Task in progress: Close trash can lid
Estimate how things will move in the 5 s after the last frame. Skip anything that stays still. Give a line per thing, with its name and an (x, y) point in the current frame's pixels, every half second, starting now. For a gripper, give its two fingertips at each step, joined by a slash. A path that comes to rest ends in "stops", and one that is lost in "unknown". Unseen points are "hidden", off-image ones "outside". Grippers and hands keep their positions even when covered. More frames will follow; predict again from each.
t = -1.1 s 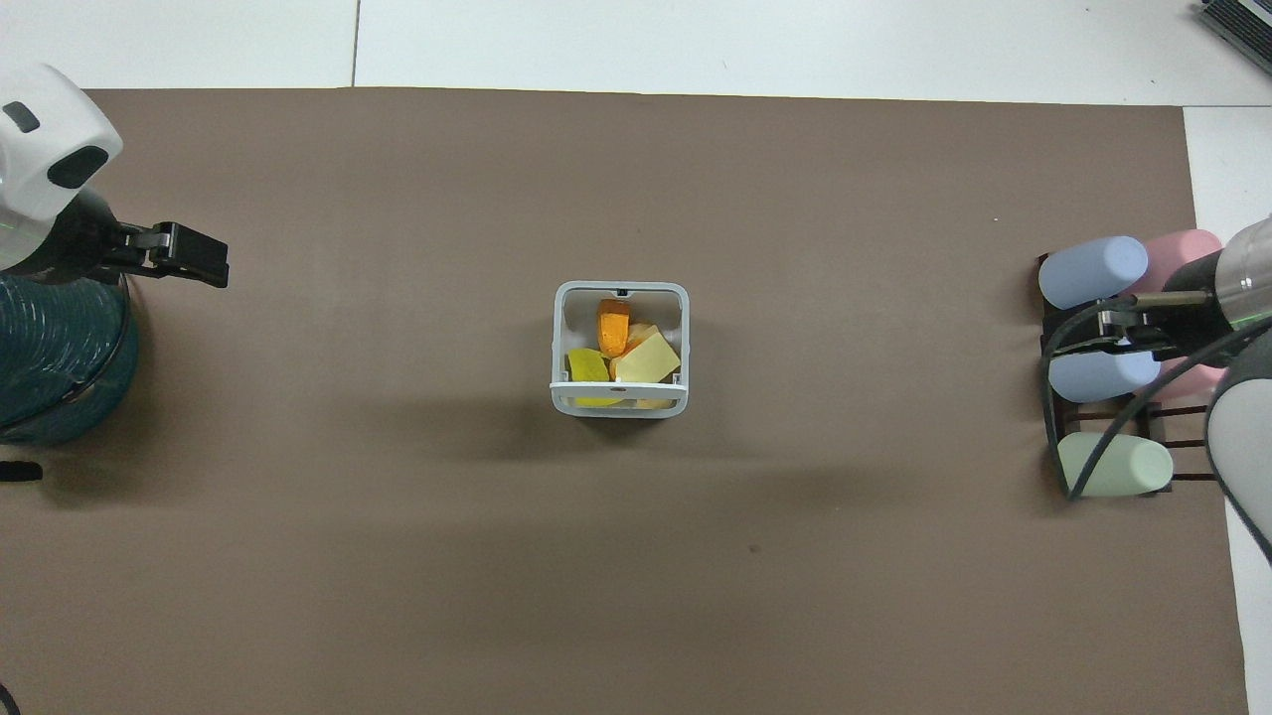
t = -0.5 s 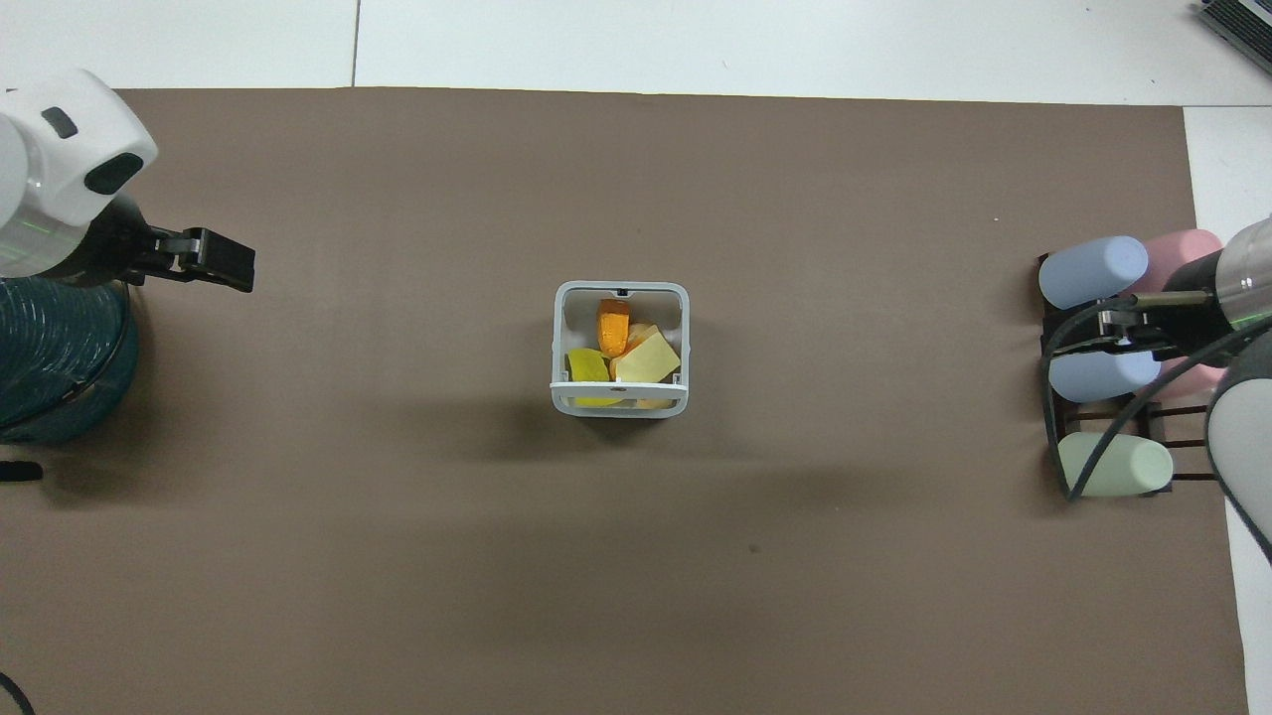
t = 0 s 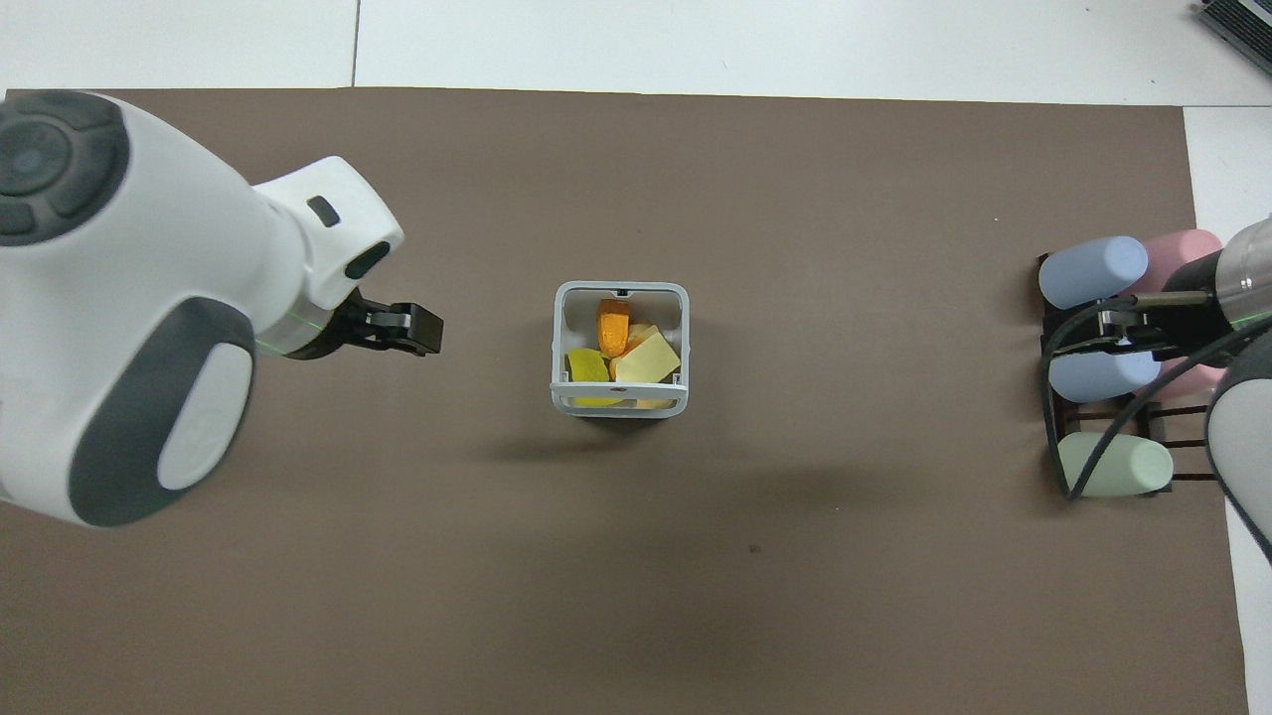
white trash can lid: (620, 397) (620, 397) (620, 390) (620, 369) (620, 355) stops
left gripper: (437, 350)/(441, 322) (568, 406)/(568, 385) (624, 406)/(624, 387) (650, 375)/(649, 356) (660, 351)/(658, 331) (660, 345)/(658, 327) (660, 344)/(658, 326) (659, 335)/(657, 315) (544, 270)/(543, 250) (356, 261)/(358, 239) (263, 261)/(265, 236)

